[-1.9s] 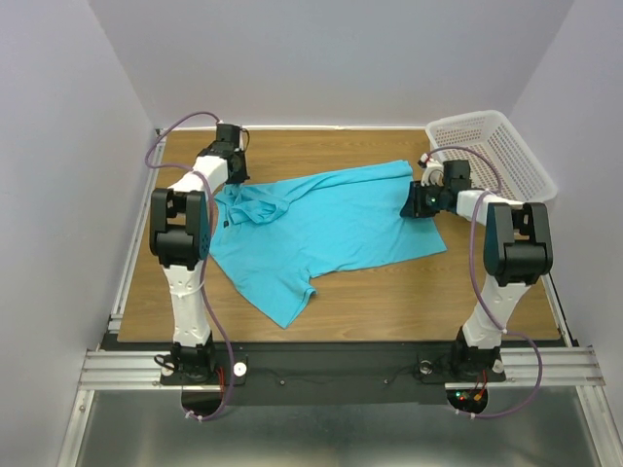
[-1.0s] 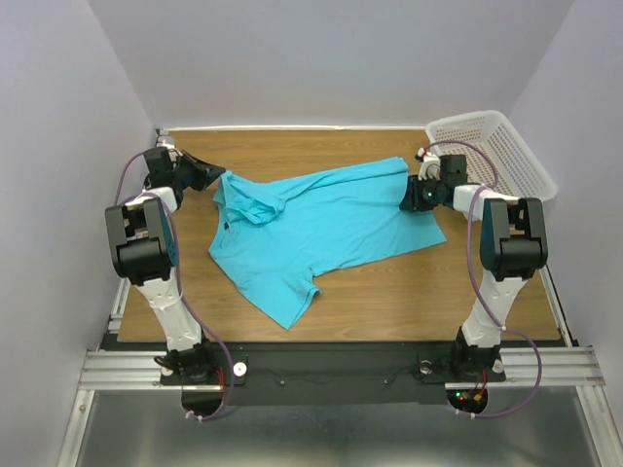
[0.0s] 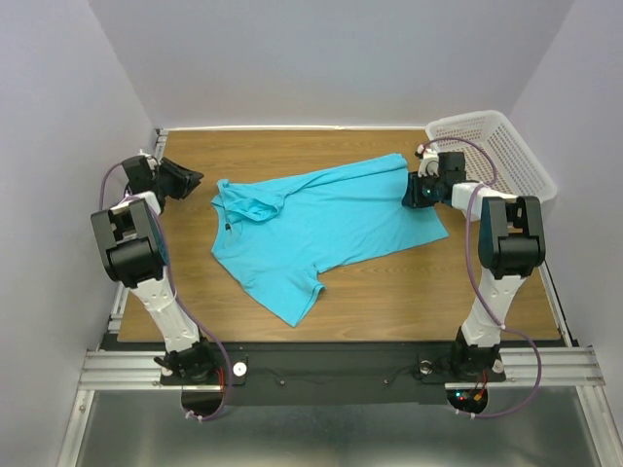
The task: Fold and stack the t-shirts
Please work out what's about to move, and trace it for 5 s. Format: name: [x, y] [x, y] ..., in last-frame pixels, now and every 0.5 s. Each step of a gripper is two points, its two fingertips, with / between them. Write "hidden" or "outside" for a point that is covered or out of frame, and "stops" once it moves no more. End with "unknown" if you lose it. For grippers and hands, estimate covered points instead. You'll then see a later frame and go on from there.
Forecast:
left gripper: [200, 183]/[203, 175] [212, 197]/[218, 190] [214, 197]/[218, 192] [210, 194]/[213, 190] [205, 193]/[208, 189] [202, 194]/[206, 190] [214, 185]/[221, 181] [217, 183]/[226, 178] [219, 186]/[226, 183] [213, 188]/[217, 185] [208, 184]/[211, 181]

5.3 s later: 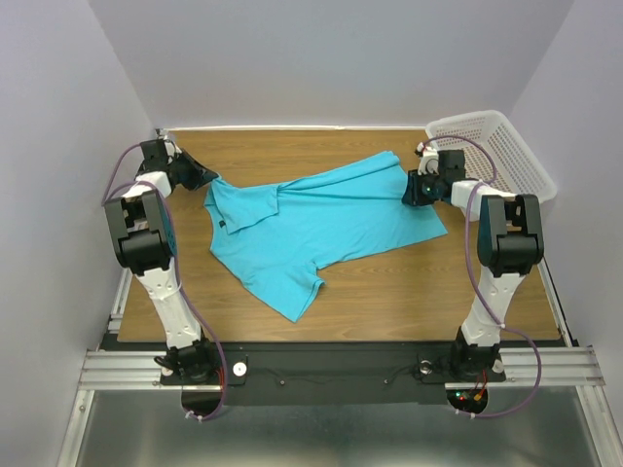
left gripper: [216, 178]/[219, 175] [206, 180]/[210, 176] [200, 184]/[206, 177] [199, 195]/[205, 186] [203, 203]/[209, 193] [211, 205]/[218, 196] [237, 205]/[245, 199] [263, 203]/[272, 201] [275, 204]/[284, 203] [275, 201]/[283, 200] [274, 198]/[282, 197]
right gripper: [402, 201]/[406, 205] [394, 188]/[403, 192] [387, 163]/[396, 167] [389, 162]/[396, 166] [392, 164]/[396, 166] [396, 163]/[400, 165] [396, 168]/[401, 170] [399, 165]/[404, 168] stops

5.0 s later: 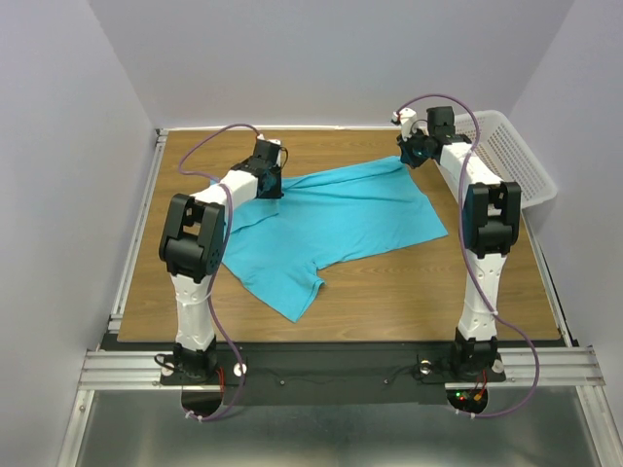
left gripper: [274, 198]/[282, 197] [276, 193]/[283, 192] [279, 193]/[287, 192] [278, 195]/[283, 194] [277, 199]/[281, 198] [276, 201]/[283, 201] [256, 196]/[264, 193] [211, 198]/[218, 190] [192, 213]/[198, 204] [195, 211]/[201, 203] [199, 206]/[206, 199]
right gripper: [403, 162]/[408, 165] [403, 162]/[408, 165] [403, 162]/[408, 165] [403, 161]/[408, 164] [404, 163]/[408, 166] [403, 163]/[410, 168] [399, 160]/[408, 166] [393, 157]/[401, 162] [392, 161]/[398, 164] [392, 153]/[397, 156] [392, 148]/[396, 151]

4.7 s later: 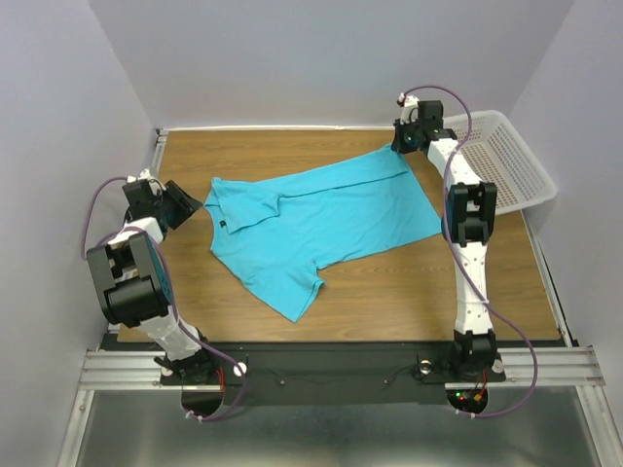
left gripper: [196, 210]/[202, 203] [201, 204]/[208, 197] [205, 198]/[212, 191] [208, 198]/[213, 193] [204, 196]/[207, 193] [197, 193]/[201, 189] [195, 182]/[200, 176] [199, 177]/[206, 171] [206, 184]/[213, 178] [196, 195]/[203, 187] [196, 202]/[202, 193]
right gripper: [392, 149]/[396, 152] [392, 148]/[396, 151] [391, 147]/[395, 150] [391, 149]/[395, 152] [391, 149]/[395, 152] [392, 149]/[396, 152] [393, 150]/[396, 153] [390, 149]/[394, 153] [379, 152]/[383, 157] [318, 199]/[329, 199] [290, 210]/[302, 209]

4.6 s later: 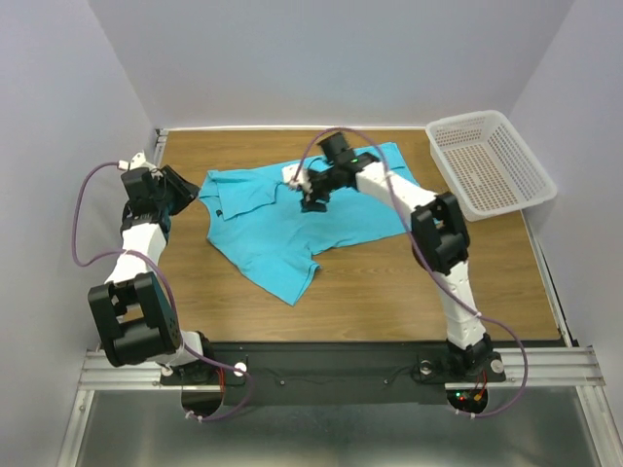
left gripper: [194, 197]/[201, 189] [197, 204]/[203, 195] [200, 209]/[206, 200] [202, 208]/[207, 199] [204, 208]/[209, 200] [206, 210]/[211, 202] [201, 194]/[207, 187] [200, 182]/[206, 176] [204, 176]/[209, 171] [208, 176]/[212, 172] [209, 177]/[213, 173]
right gripper: [302, 211]/[314, 210] [286, 210]/[298, 209] [272, 208]/[283, 207] [269, 207]/[277, 206] [268, 210]/[275, 210] [274, 212]/[279, 212] [274, 210]/[279, 210] [274, 208]/[278, 208] [274, 207]/[278, 207] [274, 205]/[278, 205] [279, 194]/[283, 194]

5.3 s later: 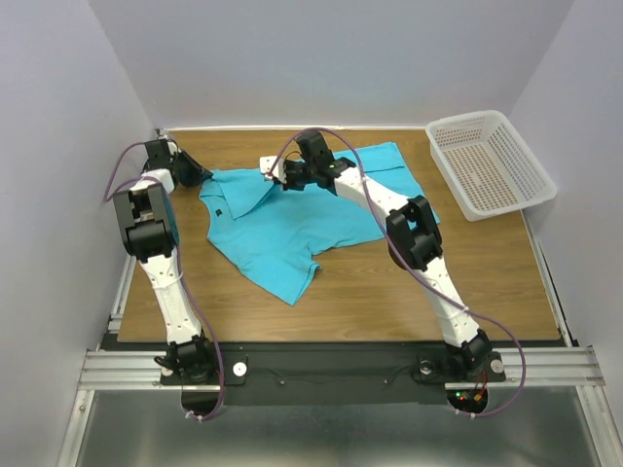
right gripper: [282, 190]/[286, 190] [277, 195]/[284, 196] [272, 201]/[281, 202] [260, 206]/[270, 209] [241, 212]/[251, 216] [230, 212]/[239, 219] stops

